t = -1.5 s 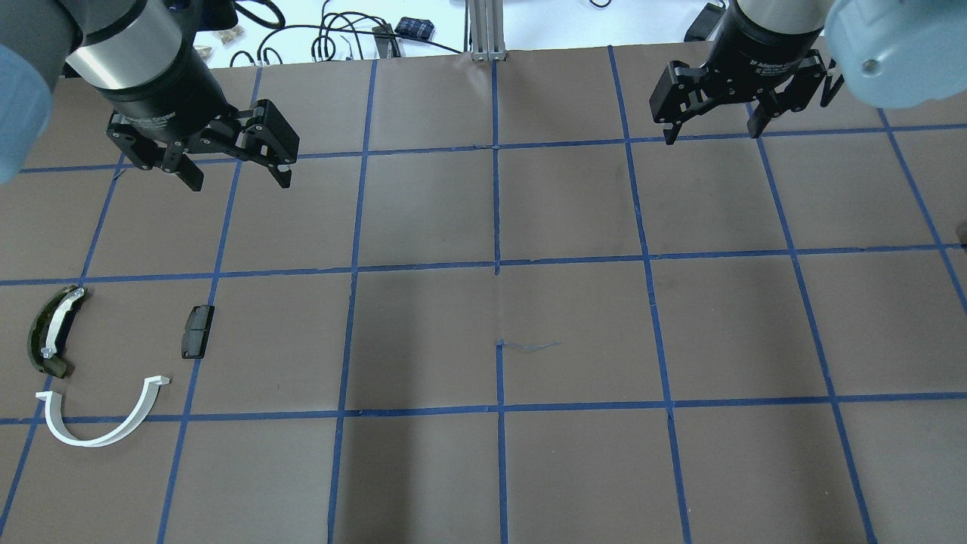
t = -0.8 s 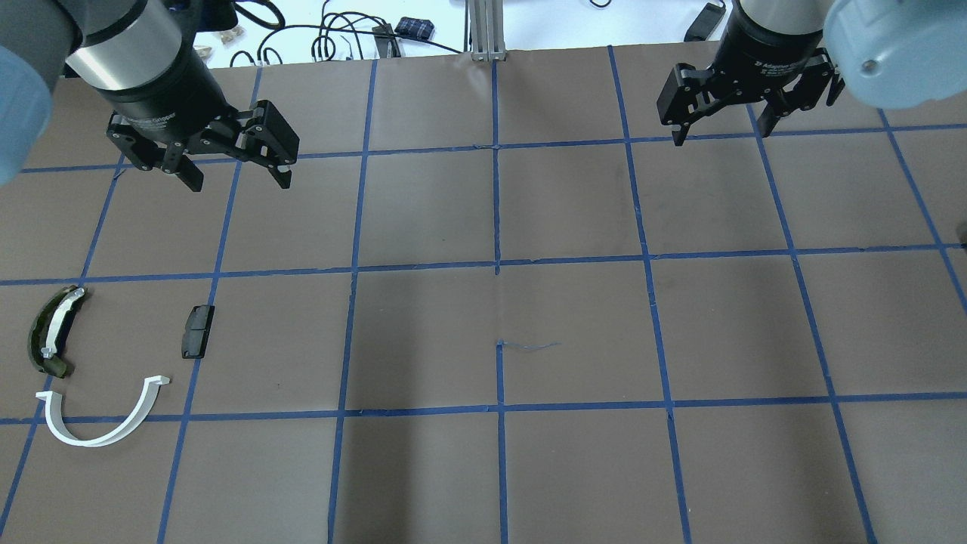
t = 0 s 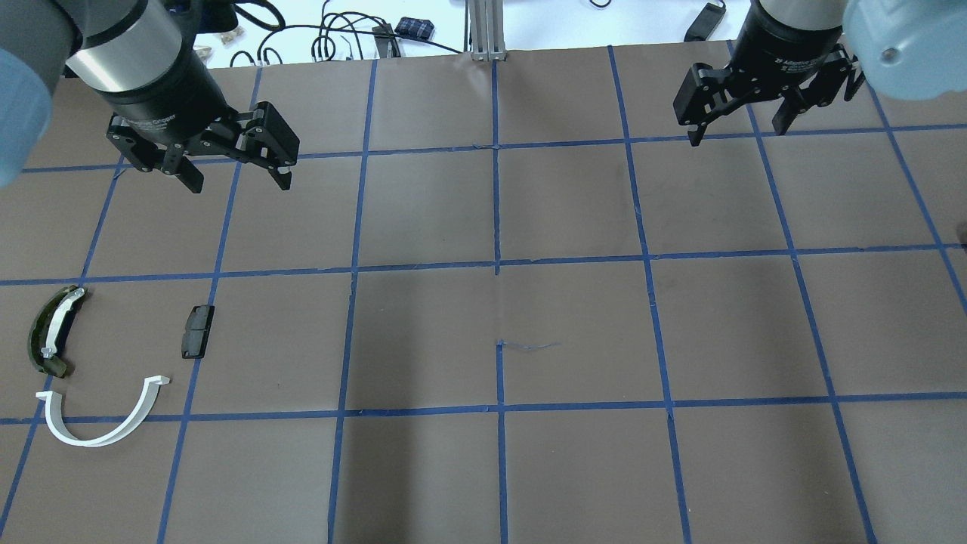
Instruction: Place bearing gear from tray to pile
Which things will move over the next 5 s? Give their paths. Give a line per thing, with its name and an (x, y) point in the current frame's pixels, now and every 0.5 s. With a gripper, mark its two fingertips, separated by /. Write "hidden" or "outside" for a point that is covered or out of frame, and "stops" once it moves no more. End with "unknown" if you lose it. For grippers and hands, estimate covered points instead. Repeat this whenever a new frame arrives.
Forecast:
robot's right gripper: (697, 138)/(776, 129) (707, 135)/(787, 124) (813, 130)/(888, 114) (922, 153)/outside outside outside outside outside outside outside outside

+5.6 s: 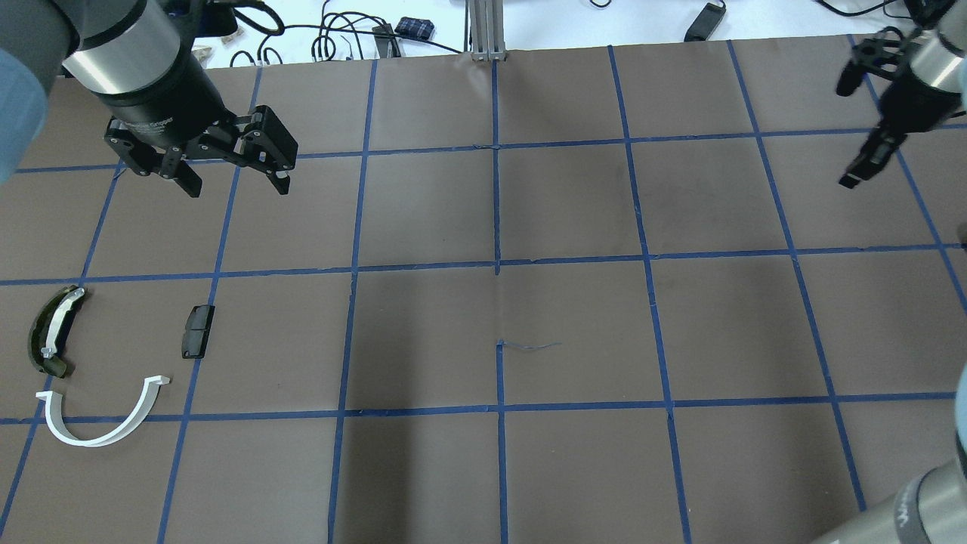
small black bearing gear: (848, 183) (591, 201) (518, 232) (501, 265) (500, 266) (500, 266) (500, 266) (500, 266) (461, 258) (394, 244) (327, 230)
robot's left gripper: (202, 189)/(283, 186) (203, 192)/(284, 189) (202, 190)/(283, 187) (202, 192)/(283, 189) (226, 186)/(303, 180) (370, 184)/(435, 175) (465, 231)/(520, 223) (478, 255)/(525, 250) (481, 261)/(515, 258) (490, 254)/(503, 253) (377, 222)/(391, 222)
robot's right gripper: (790, 175)/(798, 166) (585, 195)/(597, 189) (502, 249)/(515, 245) (505, 235)/(544, 223) (658, 163)/(706, 143) (914, 176)/(955, 145) outside outside outside outside outside

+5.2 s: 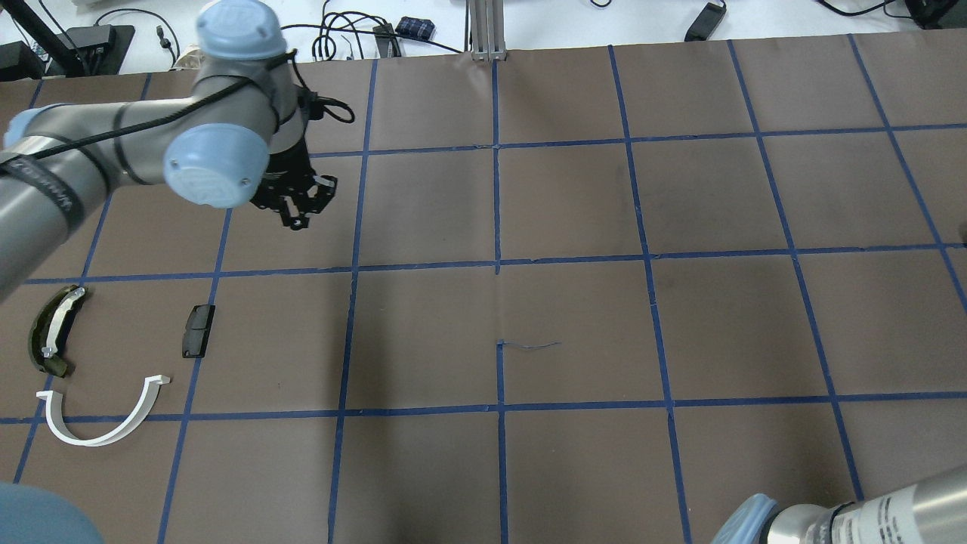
small black bearing gear: (296, 224) (187, 261) (139, 329) (131, 346) (132, 349) (133, 352) (133, 352) hidden hidden hidden hidden
small black bearing gear: hidden (848, 178) (618, 244) (544, 263) (516, 269) (489, 275) (489, 275) (489, 275) (489, 275) (482, 270) (465, 261)
robot's left gripper: (294, 221)/(309, 222) (164, 266)/(178, 268) (127, 332)/(139, 333) (118, 335)/(133, 337) (118, 260)/(162, 266) (206, 210)/(253, 211) (337, 225)/(382, 220) (429, 250)/(472, 243) (465, 263)/(505, 254) (471, 272)/(505, 265) (482, 275)/(495, 273)
robot's right gripper: outside (824, 180)/(836, 173) (599, 242)/(613, 238) (503, 266)/(517, 265) (488, 267)/(512, 263) (500, 210)/(556, 199) (574, 154)/(644, 141) (670, 158)/(752, 145) (676, 182)/(758, 170) stops

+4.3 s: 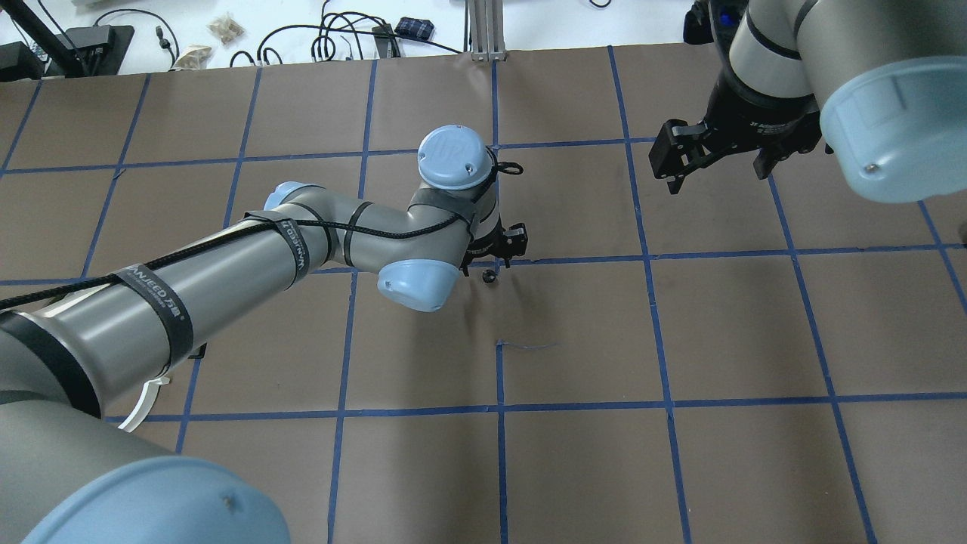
small black bearing gear: (489, 275) (473, 265) (457, 255) (376, 242) (241, 276) (120, 326) (136, 349) (143, 348) stops
robot's left gripper: (468, 268)/(507, 260) (477, 277)/(499, 272) (478, 267)/(491, 265) (373, 239)/(388, 239) (236, 262)/(250, 263) (117, 326)/(129, 327) (131, 346)/(143, 346) (137, 344)/(149, 345) (131, 334)/(159, 336) (122, 275)/(168, 278) (214, 194)/(276, 193)
robot's right gripper: (675, 185)/(757, 172) (676, 187)/(756, 172) (675, 187)/(756, 172) (675, 183)/(755, 168) (672, 178)/(753, 165) (651, 172)/(731, 168) (649, 175)/(730, 172) stops

